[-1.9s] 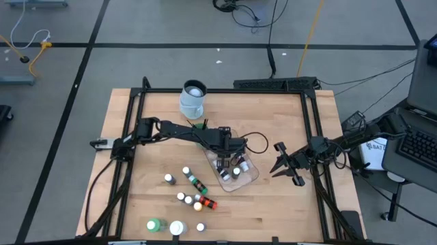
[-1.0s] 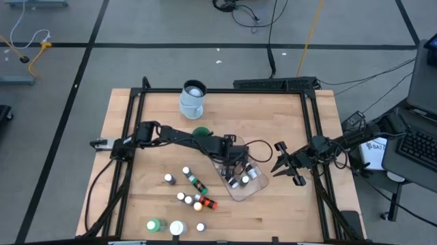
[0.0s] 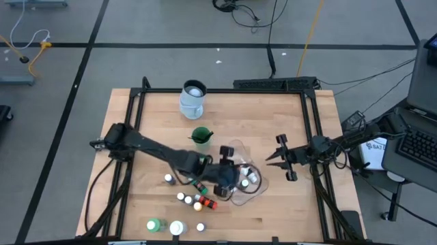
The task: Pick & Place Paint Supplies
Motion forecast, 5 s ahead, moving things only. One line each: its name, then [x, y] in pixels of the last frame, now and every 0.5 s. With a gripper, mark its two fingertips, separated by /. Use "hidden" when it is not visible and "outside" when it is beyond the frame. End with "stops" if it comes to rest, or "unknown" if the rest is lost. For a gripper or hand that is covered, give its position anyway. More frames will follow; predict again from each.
orange paint bottle: hidden [228, 170] [228, 171] [229, 171] [230, 169] [231, 169] [231, 169] [240, 172] [253, 176] [255, 178] [254, 180]
robot's left gripper: [240, 165]/[239, 170] [234, 168]/[233, 173] [235, 170]/[235, 175] [235, 170]/[234, 175] [235, 165]/[235, 170] [237, 166]/[237, 171] [237, 166]/[237, 171] [235, 167]/[234, 178] [230, 175]/[227, 188] [229, 175]/[226, 188] [228, 168]/[228, 180]
robot's right gripper: [267, 165]/[266, 161] [265, 161]/[264, 154] [250, 171]/[247, 157] [240, 181]/[235, 168] [241, 179]/[234, 165] [240, 177]/[233, 165] [238, 172]/[235, 167] [243, 174]/[240, 168] [255, 177]/[252, 171] [252, 189]/[249, 184] [248, 187]/[245, 182]

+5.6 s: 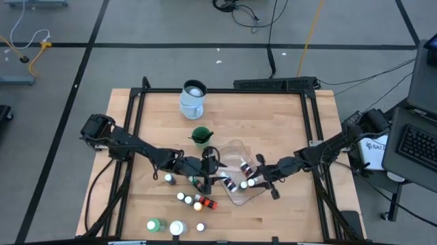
robot's right gripper: [248, 186]/[247, 181] [253, 181]/[252, 176] [255, 184]/[253, 179] [254, 182]/[252, 177] [255, 183]/[253, 178] [255, 184]/[253, 178] [255, 184]/[252, 177] [259, 173]/[256, 166] [267, 175]/[267, 174] stops

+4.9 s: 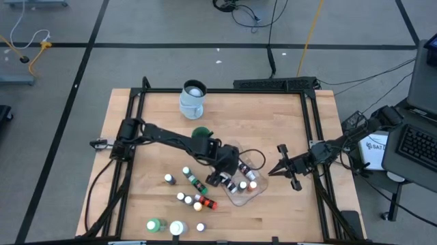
purple paint bottle: [246, 171] [245, 172] [243, 173] [241, 173] [241, 173] [240, 169] [237, 161] [239, 160] [237, 169] stops
dark green paint bottle: [242, 186] [241, 187] [238, 187] [235, 186] stops
robot's left gripper: [232, 165]/[226, 178] [235, 166]/[228, 179] [241, 160]/[234, 172] [241, 161]/[233, 172] [237, 165]/[234, 169] [235, 159]/[232, 163] [234, 148]/[231, 152] [234, 149]/[232, 154] [232, 161]/[232, 167] stops
robot's right gripper: [269, 174]/[269, 173] [269, 174]/[269, 173] [269, 174]/[269, 173] [269, 174]/[269, 173] [269, 174]/[269, 173] [269, 174]/[269, 173] [269, 174]/[269, 173] [267, 179]/[264, 172] [264, 179]/[262, 168] [258, 179]/[256, 166] [241, 179]/[239, 165]

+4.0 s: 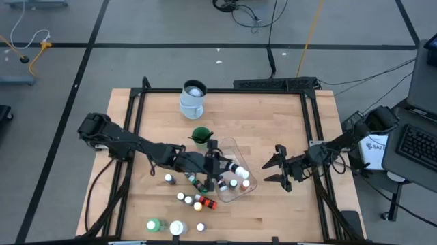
purple paint bottle: [237, 169] [237, 169] [237, 168] [237, 166] [240, 165] [239, 164] [230, 164] [226, 168] [228, 173] [229, 178] [231, 178]
robot's left gripper: [232, 161]/[232, 167] [236, 162]/[236, 169] [236, 162]/[235, 169] [236, 160]/[235, 166] [230, 157]/[229, 171] [214, 160]/[212, 176] [212, 165]/[210, 178] stops
robot's right gripper: [264, 179]/[262, 168] [258, 179]/[256, 166] [241, 179]/[239, 165] [238, 174]/[236, 166] [242, 172]/[240, 166] [235, 169]/[233, 163] [224, 168]/[222, 163] [222, 171]/[220, 166] [230, 175]/[226, 171] [227, 180]/[223, 176] [231, 182]/[226, 179]

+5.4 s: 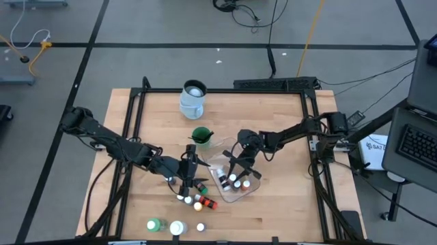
robot's left gripper: [211, 166]/[209, 179] [211, 166]/[209, 179] [211, 166]/[209, 179] [214, 156]/[214, 169] [225, 159]/[221, 170] [227, 155]/[221, 164] [224, 159]/[218, 168] [223, 162]/[217, 171] [223, 166]/[216, 174] stops
robot's right gripper: [231, 182]/[227, 179] [230, 182]/[225, 177] [242, 164]/[238, 158] [266, 154]/[266, 153] [268, 157]/[268, 157] stops

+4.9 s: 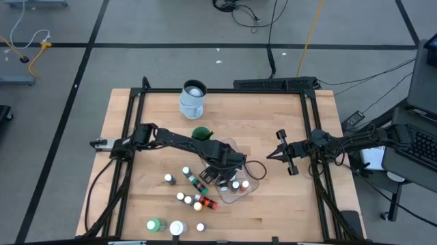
dark green paint bottle: [235, 186] [233, 186] [232, 186] [232, 186] [232, 186] [232, 186] [232, 186] [230, 188] [228, 191] [225, 193] [224, 194]
robot's left gripper: [222, 166]/[216, 172] [219, 162]/[215, 165] [218, 158]/[214, 162] [218, 153]/[214, 156] [221, 162]/[216, 164] [222, 162]/[216, 164] [225, 163]/[214, 164] [224, 165]/[214, 165] [224, 166]/[218, 166] [221, 169]/[217, 169] [220, 168]/[215, 169]

